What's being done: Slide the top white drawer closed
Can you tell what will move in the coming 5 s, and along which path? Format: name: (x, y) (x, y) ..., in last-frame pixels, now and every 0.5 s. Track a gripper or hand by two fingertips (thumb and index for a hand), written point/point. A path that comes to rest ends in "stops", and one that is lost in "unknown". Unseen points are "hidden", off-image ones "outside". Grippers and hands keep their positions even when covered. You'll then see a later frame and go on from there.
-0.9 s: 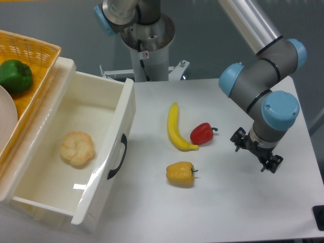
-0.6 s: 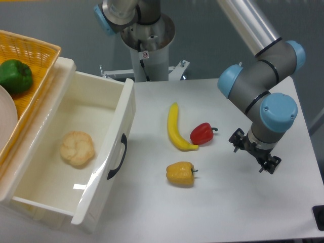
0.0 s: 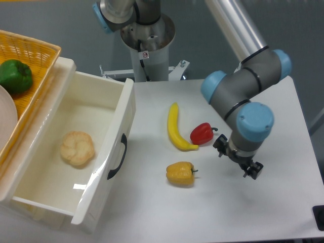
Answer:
white drawer with black handle: (76, 148) (76, 148) (76, 148) (76, 148) (76, 148) (76, 148) (76, 148) (75, 148) (70, 146) (65, 145) (57, 143)
round bread roll: (77, 148) (77, 148) (77, 148) (77, 148) (77, 148) (77, 148) (77, 148) (76, 148) (70, 146) (63, 145) (53, 143)
gripper: (243, 174)/(221, 156) (234, 172)/(211, 155) (209, 174)/(187, 165) (177, 176)/(167, 173) (143, 174)/(143, 174) (136, 162)/(136, 162) (130, 160)/(130, 160) (125, 157)/(125, 157) (121, 155)/(121, 155) (112, 152)/(112, 152) (100, 150)/(100, 150)

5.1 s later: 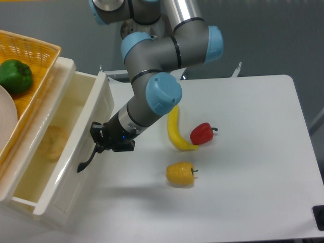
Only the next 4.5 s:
white drawer with black handle: (56, 143) (51, 142) (46, 140) (42, 139) (40, 137) stops
round bread roll: (52, 143) (45, 141) hidden hidden hidden hidden hidden hidden hidden hidden
human hand: outside outside outside outside outside outside outside outside (79, 219)/(85, 210) (67, 158)/(81, 144)
gripper: (99, 150)/(99, 150) (91, 147)/(91, 147) (83, 145)/(83, 145) (78, 145)/(78, 145) (76, 144)/(76, 144) (76, 145)/(75, 144) (110, 150)/(107, 149) (161, 157)/(154, 155) (206, 170)/(194, 168) (240, 172)/(212, 163)

